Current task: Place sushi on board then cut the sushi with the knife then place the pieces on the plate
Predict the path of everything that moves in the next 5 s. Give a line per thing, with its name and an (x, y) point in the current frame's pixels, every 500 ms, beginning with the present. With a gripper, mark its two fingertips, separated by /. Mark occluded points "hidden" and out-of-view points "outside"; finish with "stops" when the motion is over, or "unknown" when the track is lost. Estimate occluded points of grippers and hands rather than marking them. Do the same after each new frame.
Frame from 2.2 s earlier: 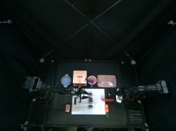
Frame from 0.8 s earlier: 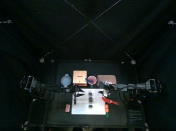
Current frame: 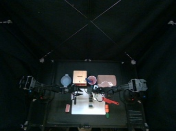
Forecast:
dark green sushi piece: (90, 94) (90, 94) (93, 91) (100, 84) (102, 82) stops
right gripper: (90, 92)/(90, 97) (90, 93)/(90, 96) (93, 90)/(93, 92) (100, 83)/(99, 85) (103, 80)/(101, 83) (98, 87)/(97, 90) (93, 94)/(93, 97) (92, 96)/(92, 99) (90, 97)/(90, 100) stops

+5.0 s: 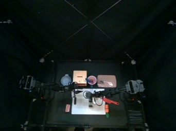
dark green sushi piece: (90, 98) (96, 92) (102, 86) (106, 81) (106, 81) (106, 81) (106, 81) (106, 81) (106, 81) hidden (106, 81)
dark green sushi piece: (90, 101) (90, 101) (90, 101) (90, 101) (90, 101) (90, 101) (90, 101) (91, 101) (96, 97) (106, 88) (109, 84)
right gripper: (90, 97)/(90, 99) (96, 91)/(96, 93) (102, 85)/(101, 87) (106, 80)/(105, 83) (106, 80)/(104, 83) (99, 89)/(98, 92) (92, 97)/(92, 101) (90, 100)/(90, 103) (96, 96)/(96, 98) (106, 87)/(105, 89) (110, 83)/(108, 85)

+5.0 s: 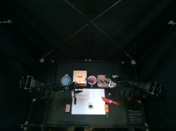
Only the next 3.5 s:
dark green sushi piece: (90, 106) (90, 106) (90, 106) (90, 106) (91, 106) (95, 100) (103, 90) (111, 80)
right gripper: (110, 82)/(108, 85) (101, 90)/(100, 93) (94, 99)/(94, 102) (91, 104)/(91, 107) (90, 105)/(91, 107) (95, 99)/(95, 101) (103, 89)/(102, 91) (111, 79)/(109, 81)

